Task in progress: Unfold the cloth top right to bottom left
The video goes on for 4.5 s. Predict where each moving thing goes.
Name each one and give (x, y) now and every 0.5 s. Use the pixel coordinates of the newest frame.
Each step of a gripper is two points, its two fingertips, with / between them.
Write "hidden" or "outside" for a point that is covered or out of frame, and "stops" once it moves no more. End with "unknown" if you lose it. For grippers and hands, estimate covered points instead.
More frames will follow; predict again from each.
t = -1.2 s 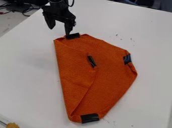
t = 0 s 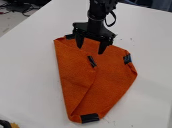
orange cloth with black tape: (92, 73) (92, 73) (92, 73) (92, 73) (92, 73) (90, 74) (86, 74) (81, 74) (74, 74) (69, 74)
black robot gripper: (80, 48)/(100, 54) (83, 55)/(102, 60) (85, 61)/(104, 66) (85, 64)/(99, 66) (88, 64)/(92, 65) (82, 63)/(86, 63) (59, 60)/(63, 60) (36, 57)/(40, 57) (22, 64)/(28, 64) (13, 71)/(20, 71)

